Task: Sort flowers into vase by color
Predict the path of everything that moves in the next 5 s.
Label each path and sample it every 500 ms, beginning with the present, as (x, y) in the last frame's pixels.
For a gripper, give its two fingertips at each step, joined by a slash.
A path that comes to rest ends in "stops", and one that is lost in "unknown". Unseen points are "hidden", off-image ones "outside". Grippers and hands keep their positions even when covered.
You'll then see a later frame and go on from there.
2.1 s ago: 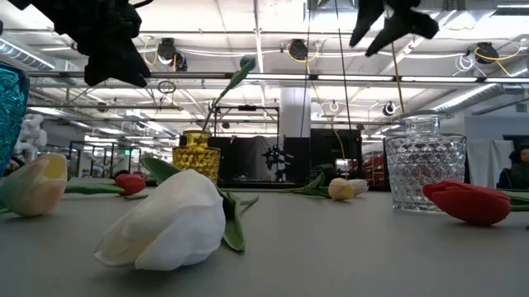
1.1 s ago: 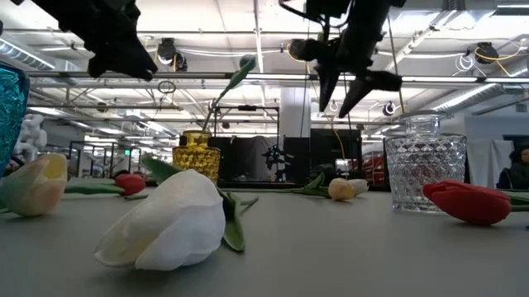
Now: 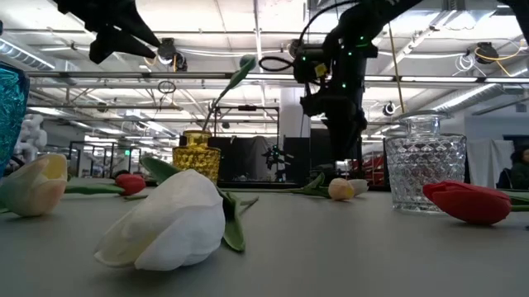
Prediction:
white tulip: (332, 187) (332, 187) (332, 187) (332, 187) (333, 187) (334, 187) (336, 187) (346, 189) (357, 190) stops
robot's right gripper: (336, 160)/(340, 161) (336, 167)/(340, 168) (321, 164)/(325, 165) (319, 171)/(326, 172) (333, 188)/(338, 188) (334, 188)/(338, 188) (339, 188)/(340, 188) (353, 188)/(353, 188) (370, 187)/(370, 187) (356, 188)/(358, 188) (360, 188)/(363, 187)

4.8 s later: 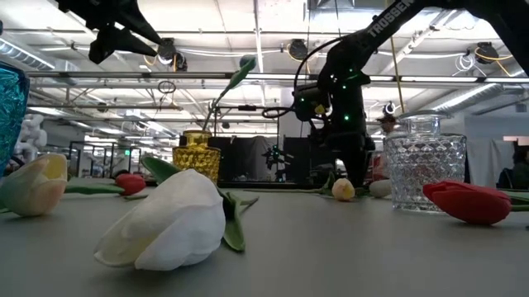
white tulip: (354, 190) (354, 190) (354, 190) (358, 190) (369, 190) (354, 157) (345, 126) (338, 111) (348, 91) (359, 60) hidden
peach tulip: (337, 189) (337, 189) (337, 189) (340, 189) (346, 190) (324, 186) (296, 187) (280, 190) stops
robot's left gripper: (156, 54)/(160, 43) (156, 54)/(160, 43) (156, 54)/(160, 43) (156, 54)/(160, 43) (156, 54)/(160, 43) (156, 54)/(160, 43) (156, 54)/(160, 43) (156, 53)/(160, 42) (158, 50)/(162, 38) (176, 11)/outside outside
robot's right gripper: (357, 188)/(360, 187) (361, 193)/(364, 191) (362, 196)/(365, 194) (365, 195)/(366, 195) (386, 189)/(386, 189) (371, 156)/(371, 156) (351, 122)/(351, 122) (347, 118)/(347, 118) (355, 98)/(355, 98) (350, 53)/(350, 53) outside

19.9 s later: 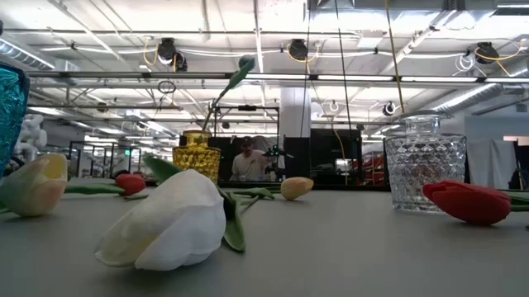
white tulip: hidden (198, 37) (202, 40) (208, 43) (213, 45) (214, 45) (215, 45) (214, 41) (208, 45) stops
robot's left gripper: outside outside (217, 18)/(217, 17) (220, 23)/(220, 22) (229, 29)/(229, 28) (230, 25)/(231, 24) (230, 27)/(230, 26) (227, 18)/(227, 17) (224, 25)/(224, 25) (223, 30)/(223, 30) (223, 30)/(223, 29)

